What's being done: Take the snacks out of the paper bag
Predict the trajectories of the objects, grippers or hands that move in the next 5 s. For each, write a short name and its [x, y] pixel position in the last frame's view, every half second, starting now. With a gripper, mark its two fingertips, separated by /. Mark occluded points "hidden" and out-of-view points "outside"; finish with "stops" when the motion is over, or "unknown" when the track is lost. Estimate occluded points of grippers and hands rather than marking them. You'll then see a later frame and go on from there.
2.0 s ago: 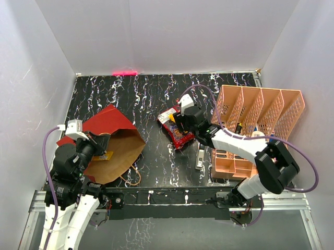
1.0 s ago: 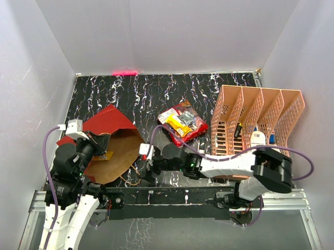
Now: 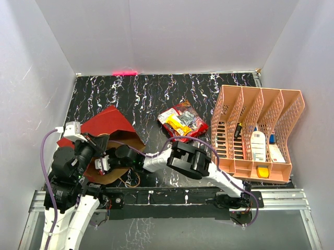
yellow snack packet: hidden [103, 160] [131, 154] [160, 134] [182, 116] [179, 114] [178, 119] [179, 122] stops
robot's right gripper: [99, 161]/[98, 153] [110, 159]/[110, 158] [145, 165]/[145, 164] [176, 141]/[177, 140] [187, 122]/[188, 121] [182, 117]/[183, 117] [181, 121]/[187, 116] [181, 125]/[190, 116] [152, 169]/[154, 154] [120, 161]/[123, 147] [115, 148]/[115, 135]

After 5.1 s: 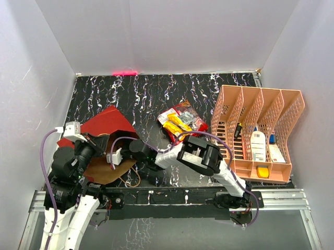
silver foil packet: hidden hidden hidden [123, 149] [146, 154] [179, 123] hidden hidden hidden [181, 125] [182, 126]
robot's right gripper: [115, 145]/[114, 133] [114, 130]/[110, 122] [116, 130]/[116, 129] [124, 152]/[124, 152] [146, 162]/[146, 162] [183, 121]/[184, 120] [188, 116]/[188, 116] [186, 118]/[186, 117] [179, 123]/[187, 117] [174, 133]/[187, 124] [141, 178]/[145, 160]

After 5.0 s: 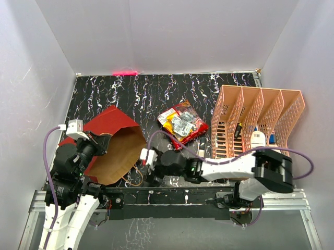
dark brown and purple candy packet: hidden hidden hidden hidden hidden [117, 149] [118, 150] [117, 151] [117, 153] [122, 159] [148, 162]
robot's right gripper: [142, 177]/[147, 159] [106, 168]/[109, 148] [91, 161]/[97, 144] [87, 156]/[93, 139] [97, 144]/[98, 142] [120, 148]/[121, 146] [122, 163]/[127, 146] [113, 157]/[116, 141] [118, 158]/[120, 149] [118, 156]/[118, 153] [151, 166]/[152, 163]

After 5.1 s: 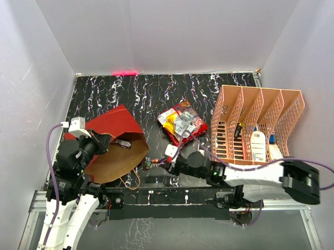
dark brown and purple candy packet: [153, 163] [180, 128] [182, 112] [183, 111] [184, 114] [185, 116] [186, 119] stops
robot's right gripper: [159, 162]/[160, 160] [188, 131]/[191, 130] [184, 118]/[187, 117] [186, 117]/[188, 116] [184, 120]/[189, 118] [181, 122]/[193, 116] [170, 145]/[180, 134] [143, 173]/[148, 157] [120, 166]/[122, 154] [112, 150]/[119, 137] [119, 144]/[121, 142]

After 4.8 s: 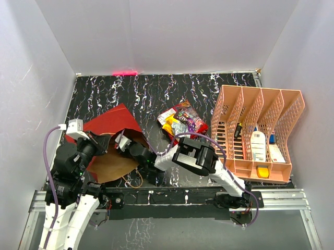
brown and white snack bar: hidden hidden [142, 157] [163, 129] [175, 113] [175, 116] [177, 119] stops
robot's right gripper: [119, 144]/[122, 140] [119, 152]/[120, 150] [147, 162]/[148, 160] [177, 130]/[179, 129] [178, 118]/[180, 117] [178, 118]/[180, 117] [174, 118]/[183, 112] [155, 167]/[161, 159] [125, 176]/[130, 156] [116, 155]/[116, 140] [104, 140]/[113, 125]

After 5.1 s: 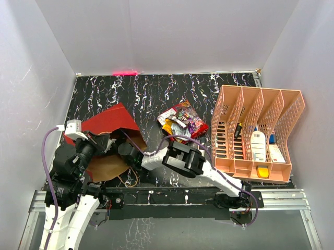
red paper bag: [106, 142] [98, 144] [104, 144] [112, 142] [110, 143] [105, 141] [104, 137] [104, 140] [104, 141] [104, 141] [114, 141]
purple candy packet: hidden hidden hidden hidden hidden hidden hidden hidden [120, 145] [145, 153] [164, 135]
robot's left gripper: [109, 134]/[109, 134] [109, 134]/[109, 134] [109, 134]/[109, 134] [110, 134]/[110, 134] [110, 134]/[110, 134] [112, 134]/[112, 134] [113, 135]/[113, 135] [113, 134]/[113, 134] [113, 134]/[113, 134] [113, 134]/[113, 134] [108, 101]/[108, 101]
robot's right gripper: [103, 140]/[113, 126] [100, 129]/[111, 119] [121, 130]/[123, 128] [126, 143]/[128, 134] [117, 138]/[114, 128] [110, 128]/[109, 118] [110, 117]/[110, 111] [112, 120]/[112, 120] [119, 139]/[119, 139] [150, 157]/[150, 157] [169, 137]/[169, 137]

